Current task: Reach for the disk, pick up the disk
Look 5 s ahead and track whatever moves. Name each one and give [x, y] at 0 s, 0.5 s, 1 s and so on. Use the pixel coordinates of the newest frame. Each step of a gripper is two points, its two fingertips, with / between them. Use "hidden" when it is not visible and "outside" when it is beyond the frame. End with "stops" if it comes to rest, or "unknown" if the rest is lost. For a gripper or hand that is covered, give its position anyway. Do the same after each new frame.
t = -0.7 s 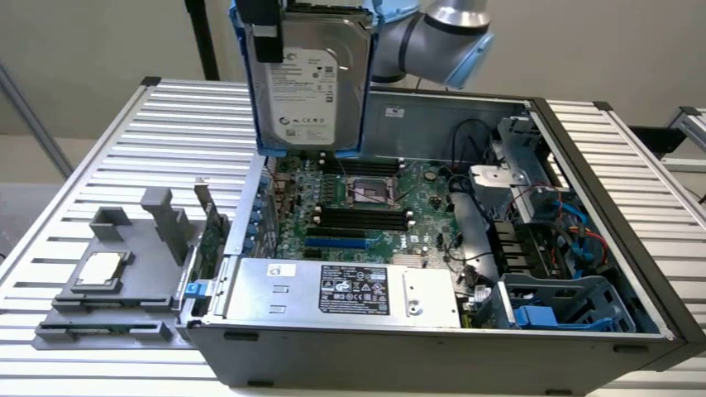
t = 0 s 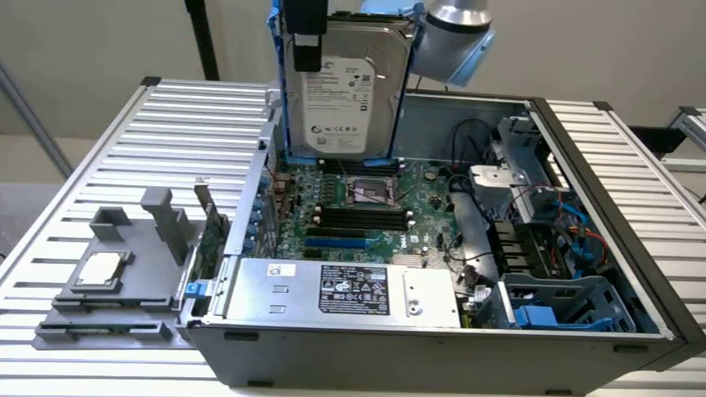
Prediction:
hard drive in blue caddy: [344, 89] [372, 96] [399, 102] [426, 108] [454, 114] [482, 121] [510, 127] [539, 133] [566, 142] [591, 152] [607, 163]
gripper: [311, 51]/[311, 66] [336, 57]/[337, 73] [362, 63]/[364, 80] [389, 69]/[392, 87] [416, 76]/[422, 94] [445, 83]/[452, 101] [474, 90]/[483, 109] [504, 98]/[515, 118] [532, 107]/[544, 128] [558, 118]/[572, 140] [584, 130]/[600, 154]

